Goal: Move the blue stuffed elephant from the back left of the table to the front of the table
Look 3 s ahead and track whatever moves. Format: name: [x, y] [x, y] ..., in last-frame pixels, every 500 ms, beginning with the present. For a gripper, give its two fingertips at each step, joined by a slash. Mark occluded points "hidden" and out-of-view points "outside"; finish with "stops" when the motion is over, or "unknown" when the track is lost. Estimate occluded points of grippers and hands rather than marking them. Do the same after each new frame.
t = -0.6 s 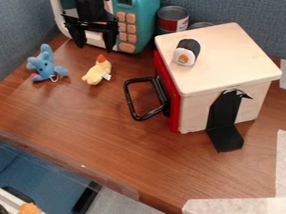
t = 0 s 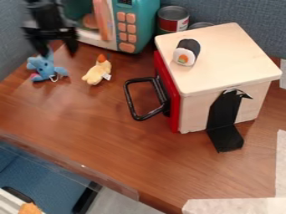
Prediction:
blue stuffed elephant: [46, 66] [46, 66] [47, 67] [49, 64] [57, 46] [84, 92] [84, 122]
black robot gripper: [45, 56]/[72, 55] [40, 62]/[63, 62] [36, 68]/[53, 68] [35, 69]/[46, 70] [45, 50]/[53, 51] [70, 97]/[79, 98] [68, 128]/[81, 129]

